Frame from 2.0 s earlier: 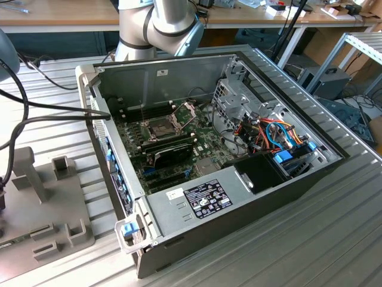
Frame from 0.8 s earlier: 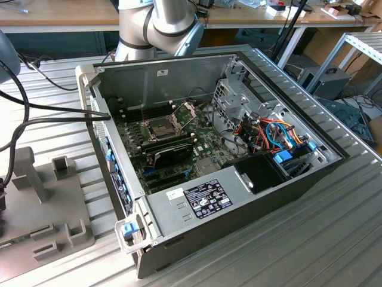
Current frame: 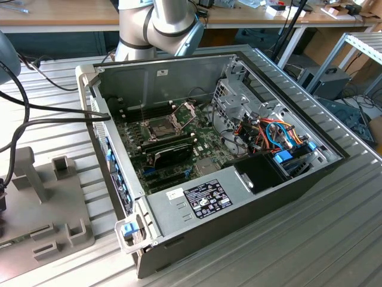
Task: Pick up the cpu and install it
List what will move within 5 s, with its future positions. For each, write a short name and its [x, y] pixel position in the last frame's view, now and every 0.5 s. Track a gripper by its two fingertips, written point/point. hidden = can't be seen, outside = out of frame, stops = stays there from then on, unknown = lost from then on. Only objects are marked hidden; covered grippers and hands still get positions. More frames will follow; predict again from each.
gripper: [2, 219]/outside [3, 219]/outside [2, 219]/outside [2, 219]/outside [1, 220]/outside [1, 220]/outside [0, 219]/outside outside outside outside outside

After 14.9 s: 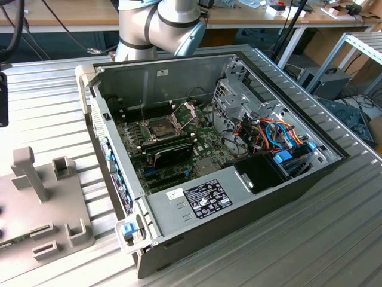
square silver CPU chip: hidden hidden [8, 146] [22, 143] [37, 140] [52, 137] [66, 134] [84, 130] [102, 126] [117, 123] [131, 121]
gripper: outside [10, 151]/outside [26, 147]/outside [36, 145]/outside [49, 142]/[13, 151] [68, 138]/[33, 146] [86, 133]/[53, 141] [102, 130]/[72, 137] [120, 126]/[91, 133] [133, 123]/[106, 129] [146, 120]/[120, 126]

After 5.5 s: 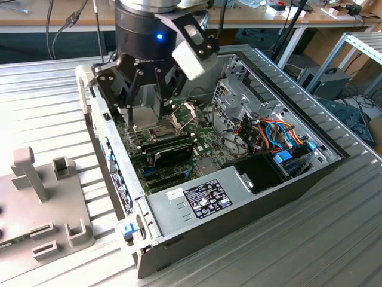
square silver CPU chip: [144, 118] [155, 116] [171, 112] [182, 110] [193, 108] [200, 105] [200, 100] [197, 97] [193, 95] [189, 93] [185, 91]
gripper: [156, 117]/[131, 124] [166, 115]/[142, 121] [176, 113]/[154, 119] [190, 110]/[168, 116] [199, 108]/[179, 113] [208, 106]/[188, 111] [208, 103]/[189, 108] [204, 98]/[184, 102] [200, 95]/[181, 99] [195, 92]/[176, 96] [191, 91]/[173, 95]

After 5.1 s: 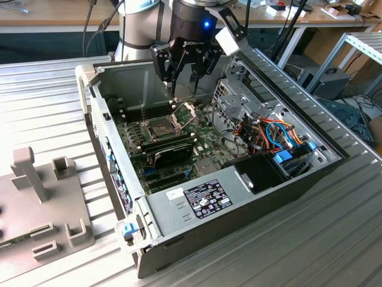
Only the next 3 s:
square silver CPU chip: [184, 91] [181, 91] [178, 92] [175, 92] [174, 92] stops
gripper: [191, 91]/[172, 95] [188, 92]/[169, 96] [185, 93]/[167, 97] [182, 93]/[165, 96] [181, 92]/[163, 96] stops

